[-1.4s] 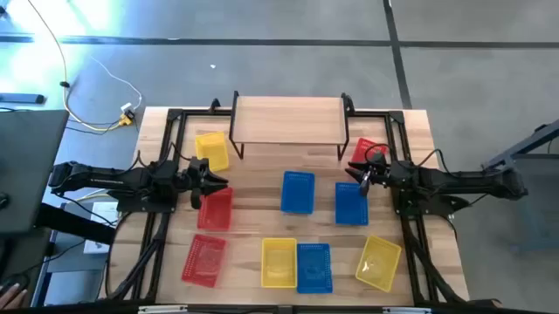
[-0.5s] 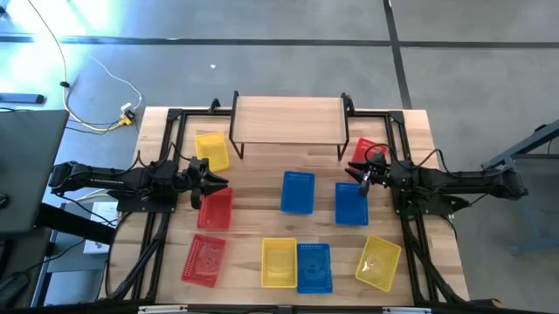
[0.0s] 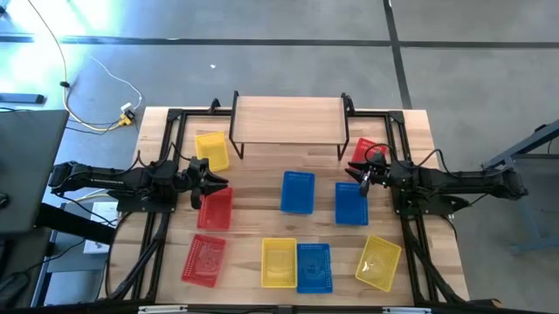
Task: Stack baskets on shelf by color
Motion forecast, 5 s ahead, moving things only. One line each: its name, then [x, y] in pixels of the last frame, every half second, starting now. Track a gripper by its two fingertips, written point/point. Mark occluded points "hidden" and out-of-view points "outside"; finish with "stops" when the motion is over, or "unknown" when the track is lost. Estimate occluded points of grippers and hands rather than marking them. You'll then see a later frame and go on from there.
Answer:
robot's right gripper: [344, 169]/[347, 164] [344, 169]/[347, 164] [344, 169]/[347, 164] [344, 169]/[347, 164] [344, 169]/[347, 164] [344, 168]/[347, 164] [343, 170]/[344, 168] [359, 165]/[360, 161] [364, 191]/[366, 187] [363, 216]/[365, 210] [355, 225]/[356, 217]

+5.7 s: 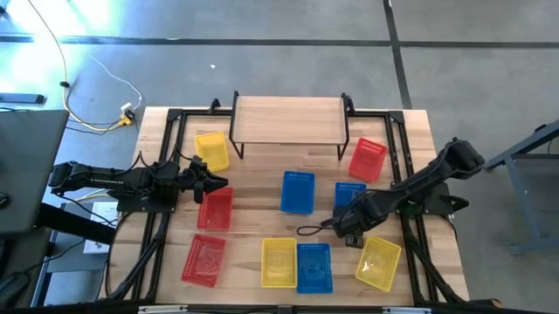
blue plastic basket: [351, 203] [350, 205] [336, 199] [320, 170] [316, 132] [320, 119] stops
robot's left gripper: [228, 182]/[228, 184] [228, 182]/[228, 185] [228, 182]/[228, 185] [228, 182]/[228, 185] [228, 182]/[228, 185] [228, 182]/[228, 185] [228, 182]/[228, 185] [228, 182]/[228, 184] [228, 184]/[226, 189] [222, 182]/[219, 187] [218, 195]/[216, 201]
robot's right gripper: [349, 227]/[350, 219] [348, 228]/[348, 227] [338, 221]/[338, 221] [318, 194]/[318, 194] [317, 145]/[317, 145] [321, 136]/[321, 136] [323, 138]/[323, 138] [323, 138]/[324, 134] [318, 137]/[320, 130] [315, 139]/[318, 132] [312, 149]/[315, 142]

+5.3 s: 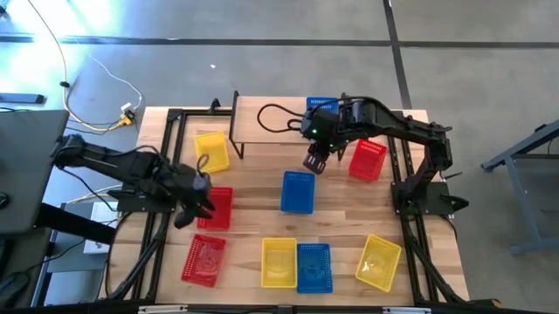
red plastic basket: [215, 208] [215, 208] [215, 207] [217, 207] [222, 208] [231, 176] [240, 144] [250, 113] [252, 116] stops
robot's left gripper: [215, 211]/[212, 218] [216, 220]/[214, 228] [215, 223]/[214, 230] [215, 223]/[215, 226] [219, 225]/[219, 226] [239, 189]/[239, 189] [242, 134]/[242, 134] [249, 134]/[249, 134] [251, 137]/[251, 137] [252, 137]/[252, 139] [252, 132]/[253, 138]

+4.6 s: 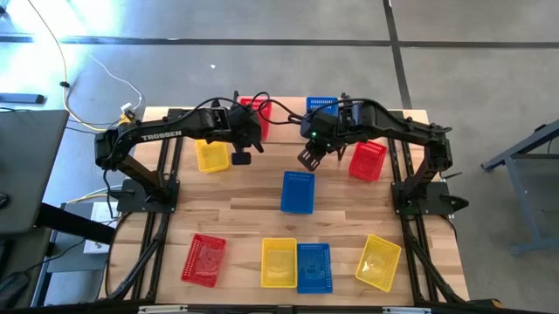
yellow plastic basket: [279, 263] [279, 263] [279, 263] [279, 263] [279, 263] [279, 263] [279, 263] [279, 263] [279, 260] [279, 256] [273, 247]
robot's left gripper: [251, 136]/[251, 138] [254, 128]/[255, 136] [254, 125]/[256, 134] [234, 145]/[235, 155] [220, 184]/[219, 194] [217, 194]/[216, 204] stops
robot's right gripper: [309, 150]/[314, 144] [309, 151]/[313, 145] [309, 156]/[312, 150] [294, 186]/[296, 179] [285, 235]/[287, 227] [285, 271]/[285, 262] [282, 289]/[282, 281] [281, 294]/[281, 286] [284, 286]/[284, 284] [286, 281]/[285, 281] [280, 265]/[280, 265]

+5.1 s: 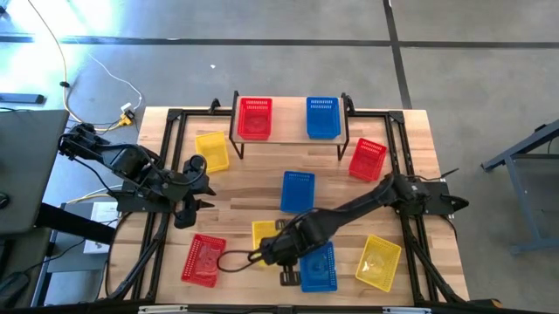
yellow plastic basket: [270, 244] [271, 207] [279, 167] [286, 127] [287, 115] [286, 118] [284, 116] [286, 116] stops
robot's left gripper: [215, 196]/[214, 206] [217, 192]/[216, 202] [219, 181]/[220, 190] [220, 172]/[222, 182] [221, 159]/[223, 169] [220, 151]/[223, 160] stops
robot's right gripper: [278, 259]/[278, 259] [277, 213]/[277, 213] [288, 160]/[288, 160] [294, 136]/[294, 136] [294, 133]/[294, 133] [291, 135]/[291, 135] [288, 132]/[288, 132] [291, 133]/[291, 133] stops

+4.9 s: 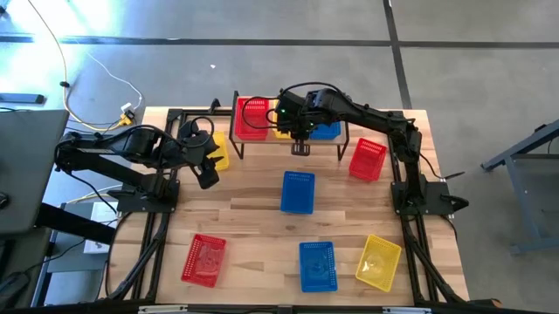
red plastic basket: [204, 260] [204, 260] [204, 260] [204, 260] [204, 260] [204, 260] [204, 260] [204, 260] [204, 260] [205, 257] [214, 244]
robot's left gripper: [220, 148]/[223, 157] [220, 148]/[223, 157] [221, 153]/[224, 162] [220, 172]/[221, 181] [210, 200]/[208, 210] [197, 230]/[195, 239] [193, 256]/[189, 266] [197, 274]/[194, 283] [199, 277]/[197, 287] [198, 281]/[198, 281] [212, 265]/[212, 265]
robot's right gripper: [293, 134]/[293, 133] [292, 135]/[292, 130] [291, 139]/[291, 134] [286, 151]/[288, 146] [282, 169]/[284, 165] [279, 176]/[282, 172] [279, 174]/[282, 170] [280, 171]/[282, 166] [280, 170]/[282, 166] [282, 173]/[285, 169] [287, 172]/[289, 167]

